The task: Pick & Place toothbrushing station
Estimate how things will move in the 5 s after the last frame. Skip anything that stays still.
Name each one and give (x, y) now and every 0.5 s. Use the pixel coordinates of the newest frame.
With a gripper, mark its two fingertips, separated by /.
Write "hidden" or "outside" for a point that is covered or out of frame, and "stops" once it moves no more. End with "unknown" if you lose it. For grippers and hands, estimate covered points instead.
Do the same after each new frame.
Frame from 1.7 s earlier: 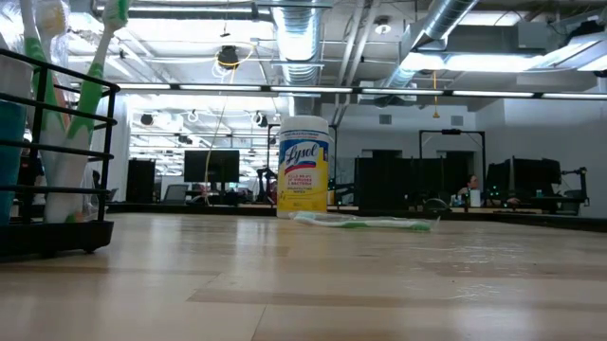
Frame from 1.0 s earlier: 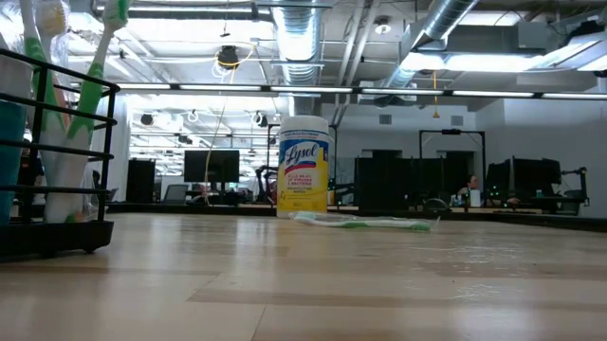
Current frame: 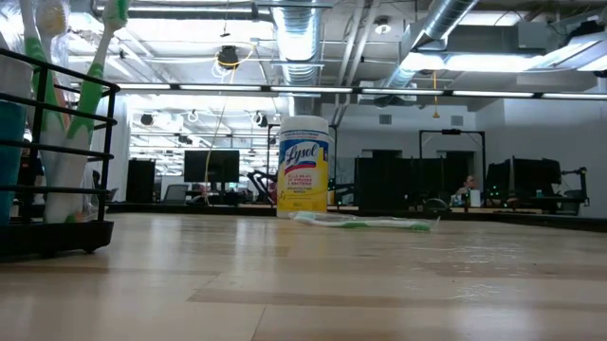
green and white toothbrush in plastic wrapper: (364, 223) (364, 223) (364, 223) (364, 223) (364, 223) (364, 223) (365, 220) (367, 212) (369, 205) (365, 150) (232, 63)
robot's left gripper: outside outside outside outside (278, 143)/(275, 138) (286, 172)/(280, 173) (305, 192)/(296, 193) (305, 209)/(296, 212) (304, 223)/(297, 225) (312, 162)/(312, 162) (202, 55)/(202, 54)

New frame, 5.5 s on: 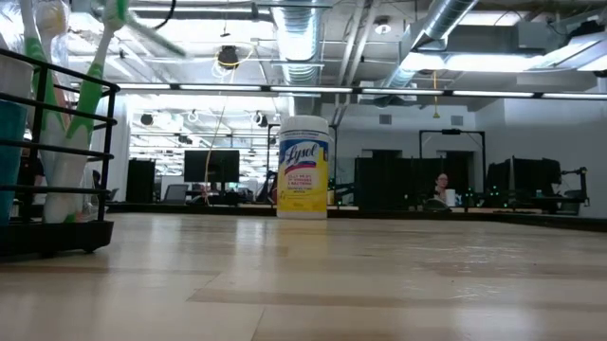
green and white toothbrush in plastic wrapper: (121, 18) hidden hidden hidden hidden hidden hidden hidden (47, 30) (52, 58) (55, 84)

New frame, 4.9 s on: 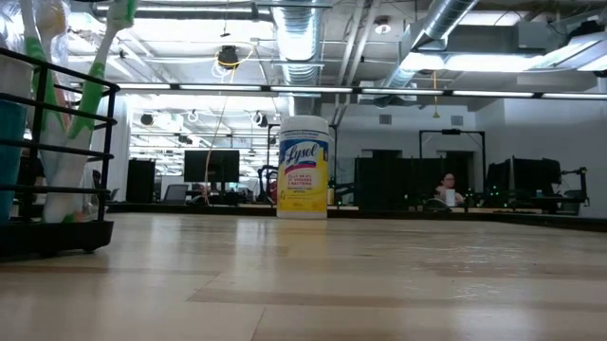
green and white toothbrush in plastic wrapper: (55, 81) (57, 99) (59, 114) stops
robot's right gripper: outside outside outside outside outside outside outside outside outside outside (488, 19)/(478, 34)

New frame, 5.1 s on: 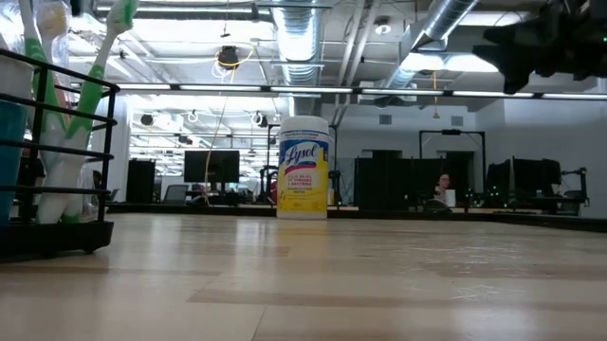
robot's left gripper: outside (159, 52)/(154, 47) (171, 108)/(170, 105) (172, 92)/(169, 87) (171, 72)/(167, 66) (178, 117)/(176, 112) (178, 126)/(176, 121) (179, 120)/(177, 115) stops
robot's right gripper: (482, 36)/(473, 50) (471, 82)/(464, 92) (469, 94)/(462, 103) (475, 87)/(466, 100) (509, 58)/(489, 76) (519, 60)/(497, 79) stops

